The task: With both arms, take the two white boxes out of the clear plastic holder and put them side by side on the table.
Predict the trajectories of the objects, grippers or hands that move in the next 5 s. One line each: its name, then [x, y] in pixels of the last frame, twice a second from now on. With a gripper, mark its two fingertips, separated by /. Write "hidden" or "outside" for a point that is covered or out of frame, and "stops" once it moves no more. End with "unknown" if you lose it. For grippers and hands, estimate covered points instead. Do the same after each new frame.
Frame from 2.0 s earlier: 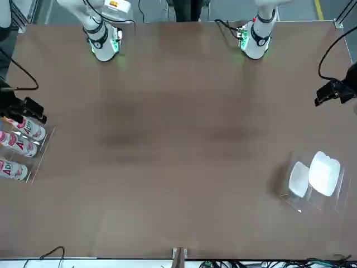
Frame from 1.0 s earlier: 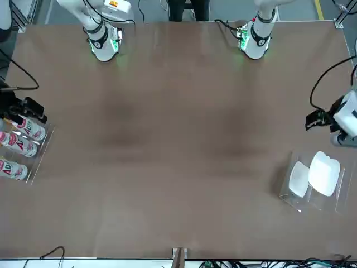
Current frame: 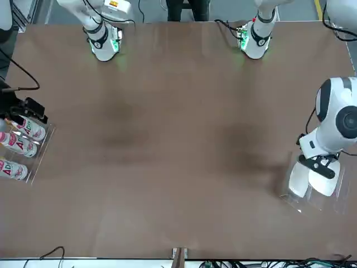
large white box: [324, 174] [324, 174] [324, 174] [324, 174] [322, 176] [304, 172] [264, 150] [228, 129] [205, 117] [192, 117] [183, 116]
left gripper: [4, 118]/[17, 119] [4, 118]/[17, 119] [14, 134]/[27, 131] [32, 147]/[44, 140] [77, 145]/[85, 137] [107, 143]/[114, 136] [122, 143]/[129, 142] [130, 139]/[137, 139] [130, 142]/[136, 142] [130, 145]/[136, 145] [130, 147]/[136, 147]
right gripper: [316, 167]/[325, 169] [315, 170]/[324, 171] [315, 171]/[323, 173] [316, 173]/[323, 174] [316, 173]/[321, 174] [301, 169]/[306, 170] [260, 148]/[265, 149] [222, 124]/[227, 125] [198, 111]/[204, 112] [186, 110]/[191, 111] [178, 111]/[185, 112]

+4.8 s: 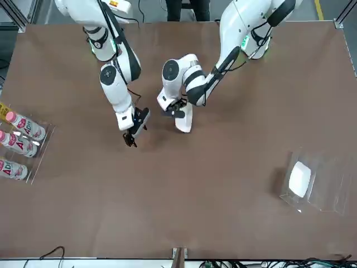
large white box: [184, 117] [181, 116] [181, 116] [181, 116] [181, 116] [181, 116] [181, 116] [181, 116] [182, 117] [181, 119] [163, 130]
small white box: [300, 179] [300, 179] [300, 179] [300, 179] [300, 179] [300, 179] [300, 179] [300, 179] [291, 180] [277, 179] [251, 160]
left gripper: [130, 146]/[137, 146] [129, 148]/[136, 148] [134, 142]/[141, 142] [149, 125]/[154, 126] [161, 113]/[165, 109] [170, 111]/[173, 106] [177, 113]/[182, 110] [178, 115]/[182, 115] [176, 116]/[180, 115] [174, 119]/[178, 117] [156, 127]/[159, 123]
right gripper: [178, 109]/[184, 110] [178, 114]/[186, 115] [206, 127]/[215, 128] [249, 152]/[259, 152] [278, 163]/[286, 165] [289, 169]/[297, 171] [294, 173]/[300, 175] [297, 174]/[303, 176] [289, 174]/[295, 176] [276, 173]/[282, 175] [249, 156]/[254, 157]

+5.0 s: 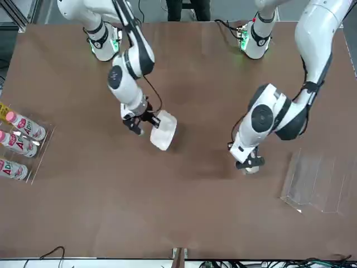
large white box: [163, 130] [153, 135] [139, 152] [132, 167] [132, 179] [131, 189] [131, 189] [133, 189] [135, 188] [136, 189] [137, 191]
small white box: [251, 160] [229, 137] [212, 124] [199, 121] [189, 125] [181, 127] stops
left gripper: [156, 127]/[159, 123] [146, 131]/[150, 128] [131, 147]/[137, 144] [126, 160]/[132, 157] [126, 172]/[133, 170] [126, 181]/[133, 180] [126, 182]/[133, 181] [129, 181]/[136, 180] stops
right gripper: [249, 156]/[254, 157] [226, 136]/[232, 136] [208, 123]/[214, 123] [195, 119]/[201, 120] [185, 121]/[191, 122] [177, 123]/[184, 124] [188, 134]/[197, 133] [226, 155]/[237, 152] [270, 167]/[282, 164] [307, 159]/[318, 157] [327, 137]/[338, 136]

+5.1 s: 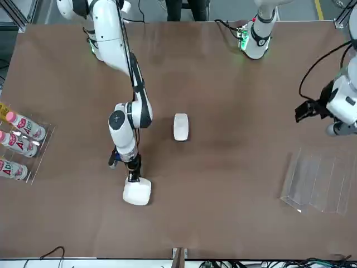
left gripper: [131, 181]/[138, 181] [133, 183]/[139, 183] [135, 181]/[141, 181] [137, 180]/[142, 179] [136, 182]/[142, 180] [130, 174]/[135, 173] [147, 161]/[152, 159] [167, 145]/[171, 142] [175, 136]/[179, 134] [176, 131]/[180, 130] [177, 126]/[182, 122]
right gripper: [330, 132]/[340, 131] [340, 98]/[350, 98] [344, 92]/[353, 92] [345, 101]/[353, 102] [352, 109]/[356, 111] [344, 100]/[353, 101] [344, 98]/[353, 99] [349, 96]/[355, 98] stops

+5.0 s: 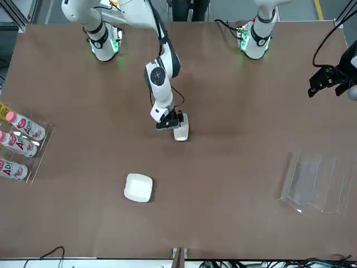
small white box: [181, 127] [181, 127] [181, 127] [181, 127] [181, 127] [181, 128] [167, 136] [142, 144] [112, 160] [97, 172] [102, 177]
left gripper: [177, 126]/[182, 122] [177, 125]/[182, 122] [177, 125]/[182, 122] [178, 125]/[182, 121] [178, 125]/[182, 121] [177, 125]/[181, 122] [162, 131]/[165, 128] [135, 142]/[139, 137] [105, 155]/[111, 152] [91, 165]/[97, 163] [97, 171]/[104, 169]

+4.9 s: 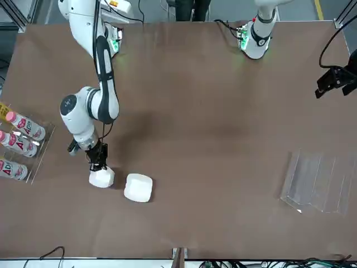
small white box: [102, 177] [106, 178] [109, 180] stops
left gripper: [96, 170]/[103, 169] [101, 172]/[108, 171] [105, 174]/[111, 173] [105, 175]/[112, 174] [105, 175]/[112, 174] [105, 176]/[112, 175] [105, 175]/[113, 175] [102, 175]/[110, 175] [99, 176]/[107, 174] [95, 176]/[103, 173] [80, 176]/[87, 174]
right gripper: outside outside outside [351, 95]/[356, 97] [343, 94]/[352, 95] [339, 93]/[349, 94] [342, 94]/[351, 95] [346, 95]/[353, 96] [350, 95]/[355, 96] [353, 95]/[356, 97] [349, 96]/[355, 98]

